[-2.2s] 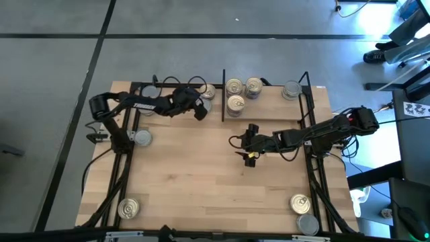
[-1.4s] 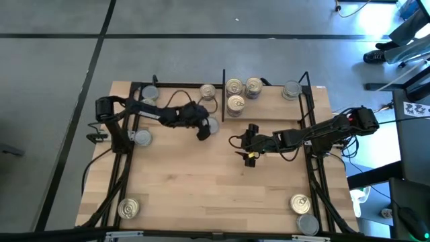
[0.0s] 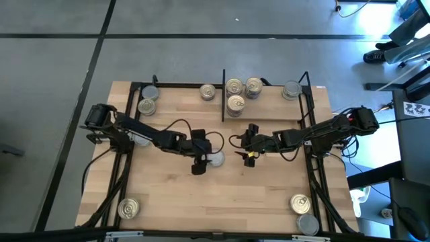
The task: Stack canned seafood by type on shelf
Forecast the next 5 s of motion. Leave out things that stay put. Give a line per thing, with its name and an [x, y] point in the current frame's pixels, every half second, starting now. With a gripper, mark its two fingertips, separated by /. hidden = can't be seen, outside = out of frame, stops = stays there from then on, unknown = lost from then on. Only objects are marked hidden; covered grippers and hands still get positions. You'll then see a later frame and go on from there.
robot's right gripper: [235, 152]/[237, 139] [235, 152]/[237, 139] [235, 152]/[236, 139] [235, 152]/[237, 139] [235, 152]/[237, 139] [230, 160]/[229, 147] [224, 169]/[220, 156] [223, 169]/[220, 156] [222, 167]/[219, 154] [218, 167]/[214, 155] [218, 167]/[214, 155]

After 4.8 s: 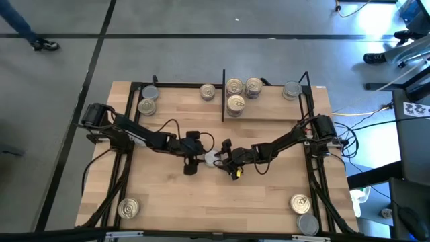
can with plain gray lid: [212, 158] [211, 156] [210, 154] [209, 153] [209, 153] [208, 152] [208, 151] [208, 150] [217, 148] [239, 137] [263, 123]
robot's left gripper: [206, 152]/[206, 161] [203, 151]/[203, 160] [202, 149]/[202, 158] [201, 149]/[202, 158] [202, 149]/[202, 158] [202, 149]/[202, 157] [202, 149]/[202, 157] [202, 148]/[202, 156] [199, 141]/[200, 150] stops
robot's right gripper: [218, 167]/[214, 155] [218, 166]/[214, 154] [217, 163]/[213, 152] [217, 160]/[213, 149] [216, 160]/[211, 150] [215, 157]/[209, 149] [212, 155]/[208, 147] [212, 153]/[209, 148] [221, 152]/[219, 147] [240, 139]/[240, 133] [270, 122]/[272, 117]

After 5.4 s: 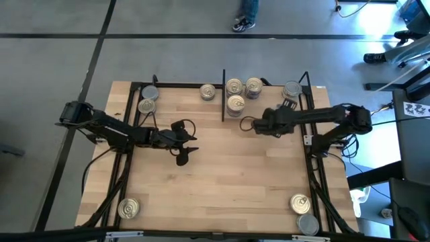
can with plain gray lid: [283, 112] hidden hidden hidden hidden hidden hidden hidden hidden hidden [293, 108]
robot's left gripper: [197, 139]/[199, 148] [197, 139]/[199, 148] [197, 139]/[199, 148] [197, 139]/[199, 148] [197, 139]/[199, 148] [197, 139]/[199, 148] [197, 139]/[199, 148] [197, 139]/[199, 148] [197, 138]/[199, 147] [200, 134]/[201, 148] [156, 135]/[162, 145]
robot's right gripper: [281, 116]/[284, 110] [288, 113]/[291, 109] [289, 111]/[293, 106] [287, 114]/[293, 105] [284, 117]/[290, 107] [284, 114]/[291, 104] [284, 112]/[291, 103] [281, 111]/[288, 101] [251, 129]/[256, 118] [232, 151]/[236, 138] [233, 152]/[236, 140]

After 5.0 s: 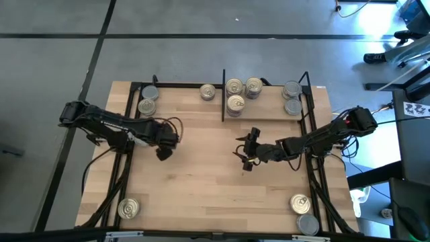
can with plain gray lid: [143, 138] [143, 138] [144, 138] [162, 144] hidden [206, 153] stops
robot's left gripper: [156, 135]/[162, 145] [142, 132]/[147, 138] [147, 135]/[149, 140] [172, 143]/[173, 148] [192, 148]/[193, 153] [212, 153]/[212, 158] [207, 154]/[206, 159] [204, 154]/[203, 159] [203, 153]/[203, 160] [204, 149]/[203, 159] [200, 150]/[200, 160]
robot's right gripper: [233, 152]/[236, 140] [233, 152]/[236, 140] [233, 152]/[236, 140] [233, 152]/[236, 140] [233, 152]/[236, 140] [233, 153]/[236, 140] [233, 153]/[236, 140] [229, 153]/[232, 141] [228, 154]/[231, 142] [228, 154]/[231, 142] [227, 158]/[229, 146]

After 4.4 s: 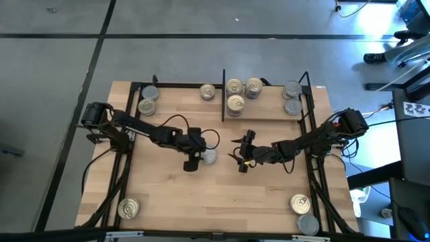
can with plain gray lid: [209, 155] [208, 155] [206, 155] [205, 154] [204, 153] [204, 153] [203, 151] [202, 150] [199, 148] [196, 148] [195, 147]
robot's left gripper: [204, 149]/[204, 158] [201, 150]/[200, 160] [200, 151]/[200, 160] [197, 150]/[197, 159] [196, 149]/[196, 158] [196, 149]/[196, 158] [197, 148]/[196, 158] [197, 147]/[196, 157] [194, 146]/[194, 156] [192, 142]/[192, 152] [187, 143]/[188, 152]
robot's right gripper: [228, 154]/[231, 142] [228, 156]/[230, 144] [219, 165]/[217, 153] [213, 162]/[210, 151] [213, 161]/[209, 150] [212, 160]/[208, 150] [210, 156]/[205, 147] [207, 152]/[203, 144] stops

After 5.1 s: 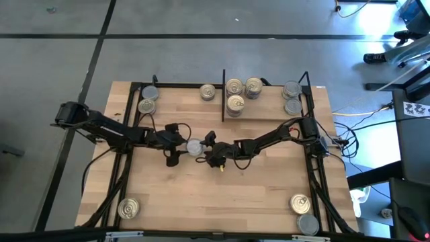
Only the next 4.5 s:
can with plain gray lid: [195, 147] [194, 147] [194, 146] [193, 146] [192, 145] [198, 150] [223, 135] [255, 114] [274, 101] hidden
robot's right gripper: [205, 153]/[201, 144] [203, 155]/[199, 146] [203, 152]/[198, 143] [200, 152]/[195, 143] [197, 147]/[193, 139] [201, 148]/[199, 143] [228, 135]/[227, 130] [259, 116]/[261, 111] [278, 106]/[281, 101] [290, 106]/[294, 102]

